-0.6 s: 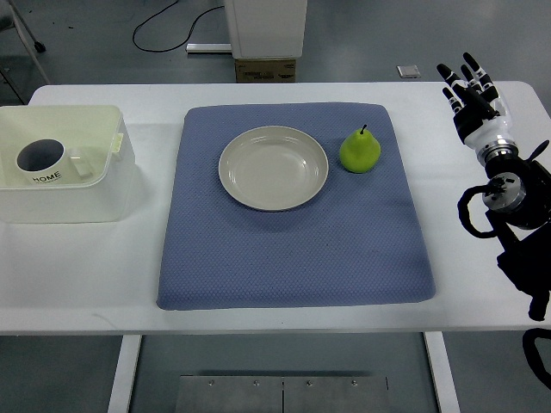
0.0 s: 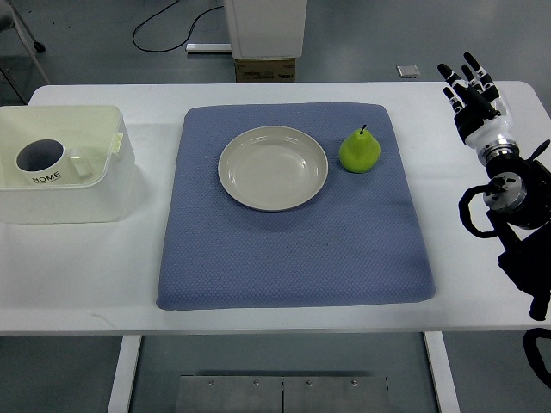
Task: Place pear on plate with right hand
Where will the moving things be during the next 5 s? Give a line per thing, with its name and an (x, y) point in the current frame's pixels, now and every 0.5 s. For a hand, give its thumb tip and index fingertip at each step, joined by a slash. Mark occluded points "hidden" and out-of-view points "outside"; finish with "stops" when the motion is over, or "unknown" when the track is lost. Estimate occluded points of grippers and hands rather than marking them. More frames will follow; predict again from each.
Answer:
five-fingered robot hand: (441, 66)/(467, 54) (441, 62)/(467, 50) (436, 61)/(463, 48) (421, 68)/(449, 50) (407, 75)/(435, 52) (389, 89)/(417, 59) (369, 110)/(395, 73) (349, 131)/(373, 87) (345, 143)/(369, 99) (343, 154)/(368, 111) (344, 164)/(366, 123)

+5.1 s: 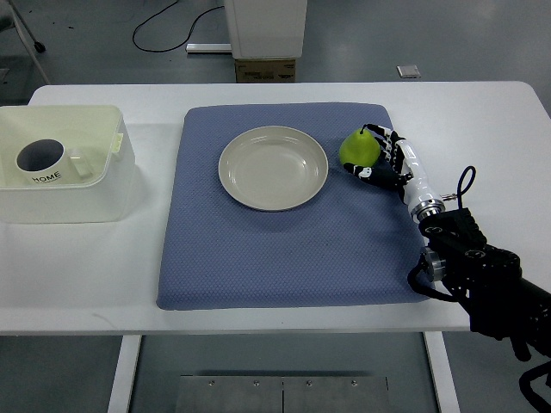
green pear: (360, 151) (356, 140) (333, 128) (291, 114) (266, 111) (275, 131) (284, 150) (290, 158) (294, 160) stops
five-fingered robot hand: (345, 166)/(366, 126) (345, 152)/(364, 116) (325, 139)/(340, 103) (284, 127)/(296, 86) (259, 125)/(269, 81) (268, 145)/(277, 102) (276, 164)/(284, 122) (289, 165)/(299, 119) (304, 158)/(317, 108) (329, 146)/(348, 97) (363, 119)/(394, 89)

